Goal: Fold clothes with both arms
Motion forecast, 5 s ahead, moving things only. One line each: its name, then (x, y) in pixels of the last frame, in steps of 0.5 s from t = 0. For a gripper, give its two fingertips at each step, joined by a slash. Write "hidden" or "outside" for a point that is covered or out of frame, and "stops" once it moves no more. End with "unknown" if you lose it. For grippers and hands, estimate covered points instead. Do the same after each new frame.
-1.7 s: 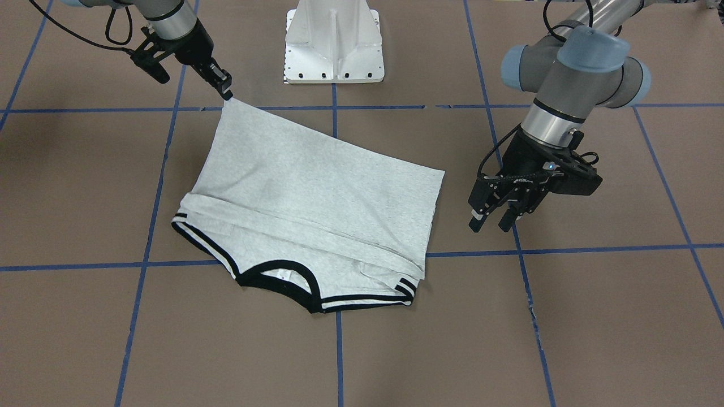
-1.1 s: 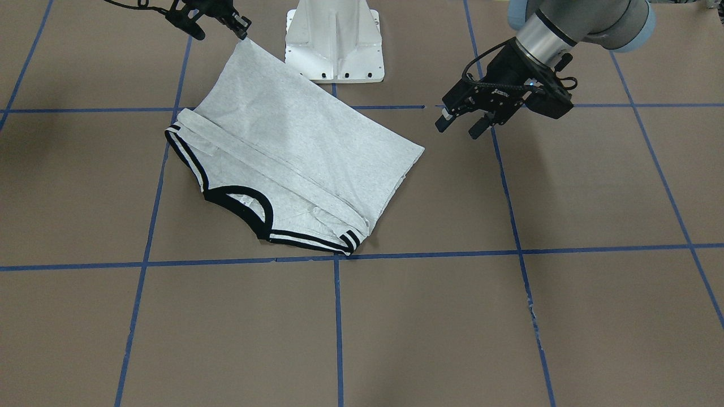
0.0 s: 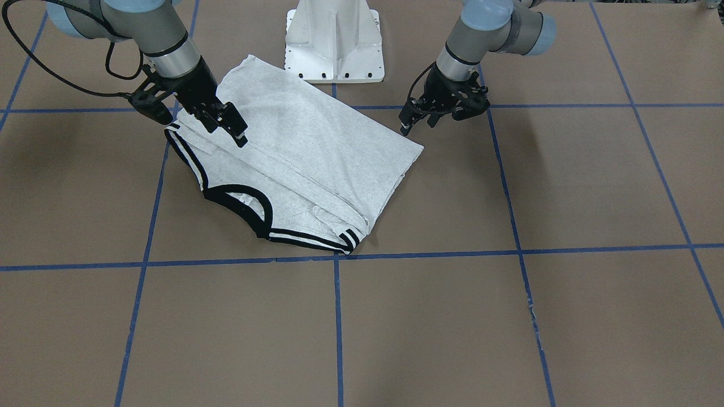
grey T-shirt with black trim: (290, 158) (290, 158) (290, 158) (290, 158) (290, 158) (290, 158) (295, 162) (312, 173) (326, 189) (336, 215) (345, 239)
robot's left gripper: (428, 128)/(403, 135) (428, 140)/(409, 147) (426, 145)/(410, 150) (422, 146)/(408, 151) (422, 148)/(409, 152) (423, 147)/(409, 152) (419, 149)/(413, 151) (428, 163)/(428, 163) (445, 239)/(444, 239) (432, 324)/(431, 324) (427, 334)/(425, 335)
robot's right gripper: (244, 147)/(216, 134) (250, 165)/(221, 153) (249, 170)/(220, 158) (249, 171)/(220, 158) (248, 172)/(219, 159) (248, 172)/(219, 159) (247, 173)/(218, 159) (246, 175)/(217, 161) (250, 175)/(221, 162) (258, 174)/(229, 162) (270, 173)/(240, 164)

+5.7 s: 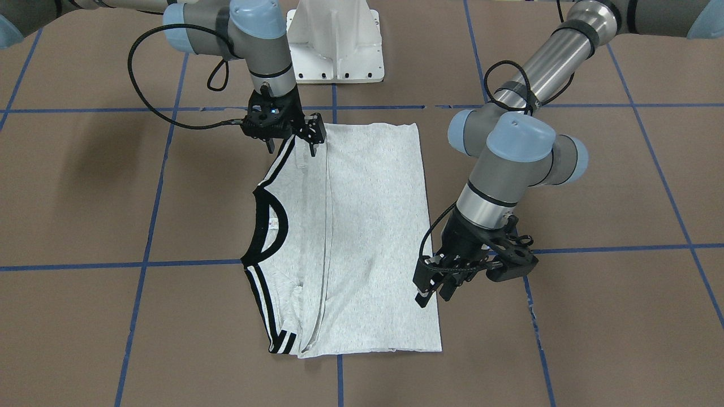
robot's left gripper: (442, 300)/(420, 306) (459, 283)/(439, 288) (462, 279)/(441, 283) (462, 279)/(441, 283) (462, 279)/(441, 283) (462, 279)/(441, 283) (461, 278)/(440, 282) (460, 275)/(438, 278) (459, 271)/(437, 275) stops
robot's right gripper: (312, 156)/(274, 153) (331, 144)/(294, 147) (340, 150)/(304, 151) (330, 152)/(295, 153) (323, 154)/(288, 154) (295, 151)/(260, 152) (256, 149)/(217, 149) (265, 148)/(225, 151) (307, 173)/(268, 178) (319, 200)/(281, 205) (313, 206)/(275, 212)

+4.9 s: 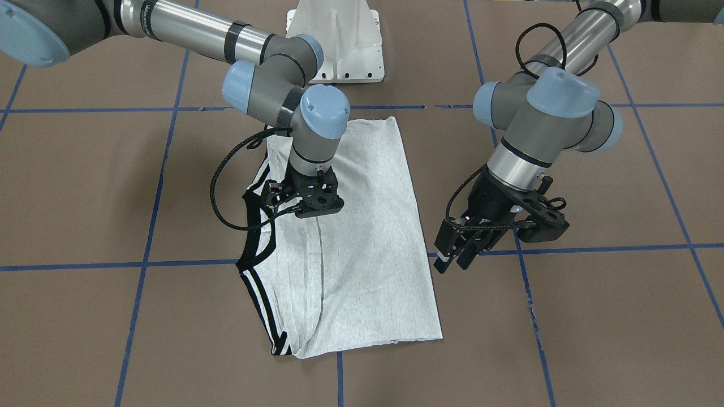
robot's right gripper: (313, 206)/(275, 212) (311, 208)/(273, 213) (313, 208)/(275, 214) (311, 209)/(273, 215) (302, 213)/(263, 219) (269, 219)/(229, 226) (286, 207)/(245, 211) (307, 177)/(270, 168) (312, 166)/(284, 152) (306, 151)/(279, 137) (300, 150)/(274, 135)

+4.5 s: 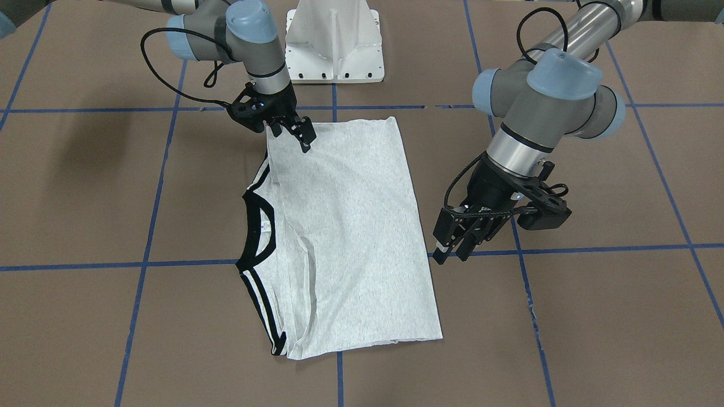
grey T-shirt with black trim: (342, 239) (342, 239) (342, 239) (341, 238) (341, 237) (340, 235) (337, 230) (335, 224) (334, 217) stops
robot's left gripper: (459, 259)/(438, 262) (460, 257)/(438, 260) (460, 257)/(438, 260) (461, 257)/(439, 260) (463, 257)/(442, 260) (465, 255)/(443, 258) (466, 218)/(446, 219) (433, 166)/(416, 170) (420, 129)/(404, 136) (406, 110)/(391, 118) (402, 104)/(388, 111)
robot's right gripper: (306, 151)/(279, 137) (300, 150)/(274, 135) (299, 149)/(273, 134) (296, 148)/(276, 137) (292, 145)/(283, 140) (291, 139)/(289, 138) (292, 129)/(289, 128) (296, 119)/(294, 118) stops

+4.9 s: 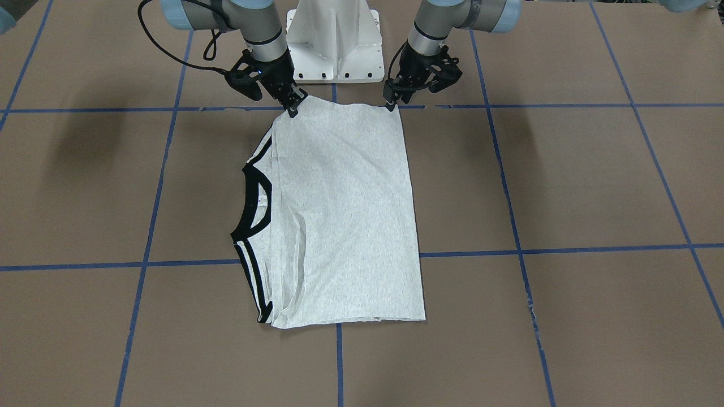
grey T-shirt with black trim: (334, 216) (334, 216) (334, 216) (334, 215) (333, 214) (328, 198) (324, 176) (323, 173) (323, 192) (324, 207) (325, 212)
robot's left gripper: (403, 104)/(388, 111) (401, 104)/(386, 110) (400, 105)/(387, 111) (397, 106)/(388, 111) (390, 108)/(390, 108) (377, 91)/(377, 92) (368, 48)/(367, 48) (375, 64)/(374, 64) (382, 109)/(382, 109) (391, 155)/(390, 155) (395, 177)/(395, 177)
robot's right gripper: (294, 116)/(291, 115) (294, 116)/(291, 115) (293, 117)/(291, 115) (292, 116)/(290, 115) (291, 115)/(289, 114) (290, 107)/(288, 106) (282, 75)/(280, 74) (273, 90)/(271, 89) (278, 144)/(277, 143) (281, 176)/(279, 174) (287, 204)/(285, 202)

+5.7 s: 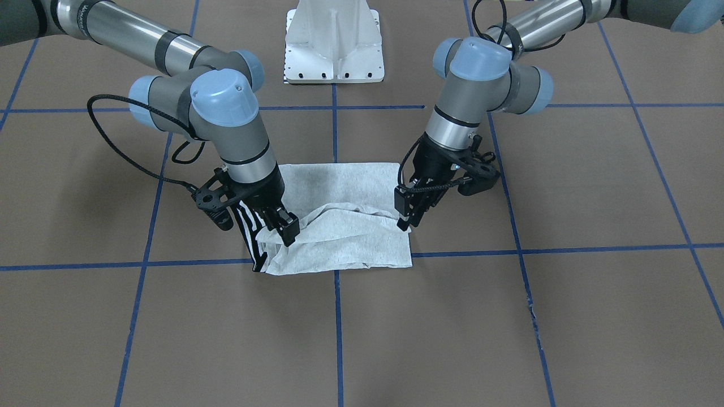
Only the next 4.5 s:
robot's left gripper: (409, 226)/(405, 227) (451, 266)/(437, 271) (491, 273)/(473, 274) (613, 275)/(589, 269) outside outside outside outside outside outside
robot's right gripper: (288, 243)/(274, 230) (257, 293)/(226, 269) (187, 307)/(148, 291) (47, 295)/outside outside outside outside outside outside outside

